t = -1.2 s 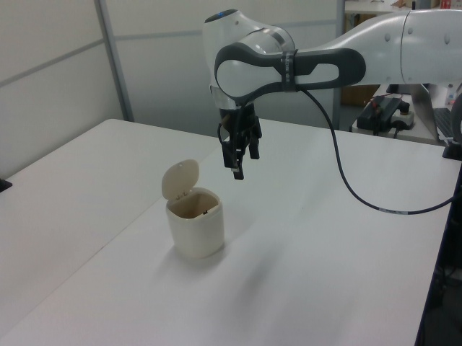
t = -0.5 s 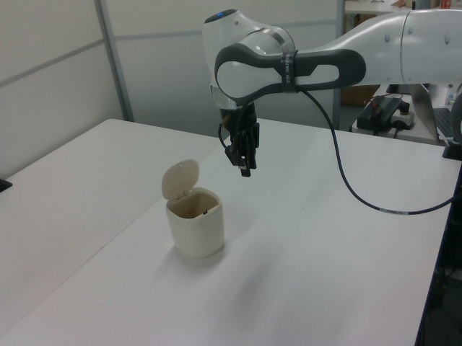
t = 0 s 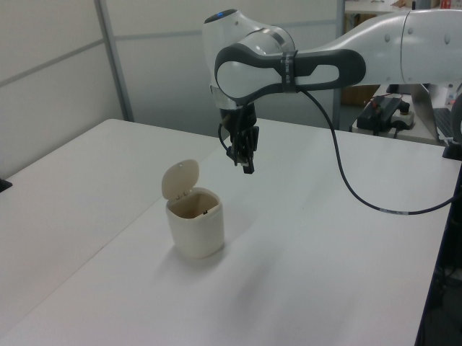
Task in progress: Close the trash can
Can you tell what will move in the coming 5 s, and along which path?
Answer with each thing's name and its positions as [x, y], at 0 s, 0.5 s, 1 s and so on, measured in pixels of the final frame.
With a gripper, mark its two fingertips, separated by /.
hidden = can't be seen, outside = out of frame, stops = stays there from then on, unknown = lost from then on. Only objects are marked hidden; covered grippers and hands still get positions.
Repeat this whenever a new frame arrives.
cream trash can lid: [180, 180] [180, 180] [180, 180] [180, 180] [180, 180] [185, 185] [191, 196] [193, 203] stops
gripper: [250, 172]/[249, 172] [219, 158]/[219, 158] [180, 148]/[180, 148] [175, 153]/[175, 153] [175, 161]/[175, 161] [183, 173]/[183, 173] [202, 193]/[202, 193] [205, 210]/[204, 210] [205, 211]/[205, 211] [204, 207]/[204, 208] [211, 188]/[210, 189]

